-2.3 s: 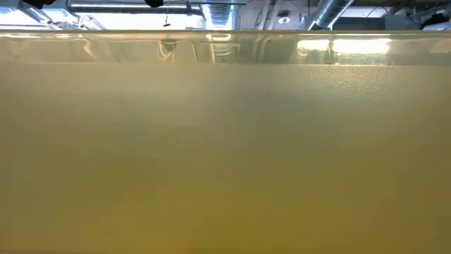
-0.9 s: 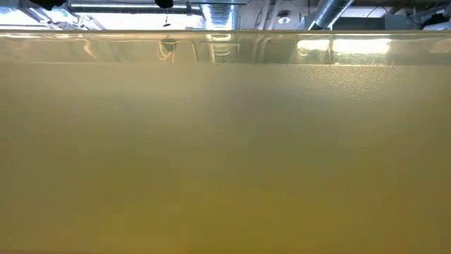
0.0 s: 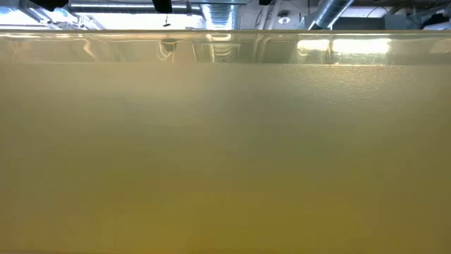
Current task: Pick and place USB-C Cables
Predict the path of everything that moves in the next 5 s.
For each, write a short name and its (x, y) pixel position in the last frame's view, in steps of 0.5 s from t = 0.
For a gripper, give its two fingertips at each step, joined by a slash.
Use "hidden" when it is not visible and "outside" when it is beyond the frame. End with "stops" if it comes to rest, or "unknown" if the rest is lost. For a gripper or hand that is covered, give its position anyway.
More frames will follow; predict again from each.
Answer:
left gripper: outside outside outside outside outside outside (218, 0)/(214, 0) (218, 3)/(215, 1) (218, 7)/(214, 4) stops
right gripper: outside outside outside outside outside outside outside (250, 51)/(257, 55) (267, 86)/(274, 90) (269, 95)/(278, 99) (251, 69)/(272, 77)

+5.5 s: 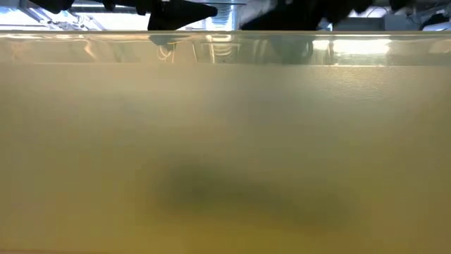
left gripper: (218, 12)/(214, 8) (219, 26)/(215, 23) (221, 40)/(216, 37) (222, 48)/(217, 45) outside outside outside outside outside outside outside
right gripper: (229, 37)/(264, 49) (248, 46)/(281, 56) (267, 55)/(297, 63) (278, 60)/(307, 67) (278, 60)/(307, 67) outside outside outside outside outside outside

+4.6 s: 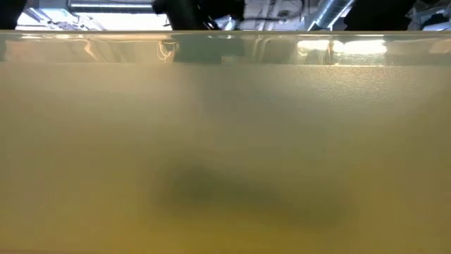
red braided USB-C cable: hidden hidden (169, 16) (179, 16) (187, 16) (191, 16) (193, 16) (194, 16) (197, 17) (207, 18) (218, 17)
left gripper: outside outside (166, 26)/(161, 21) (185, 1)/(179, 0) (190, 0)/(185, 0) (194, 0)/(189, 0) (196, 0)/(191, 0) (198, 1)/(192, 0) (209, 8)/(205, 1) (215, 19)/(216, 4) (210, 28)/(217, 7)
right gripper: outside outside (271, 6)/(274, 25) (235, 6)/(237, 9) (224, 0)/(227, 2) outside outside outside outside outside outside

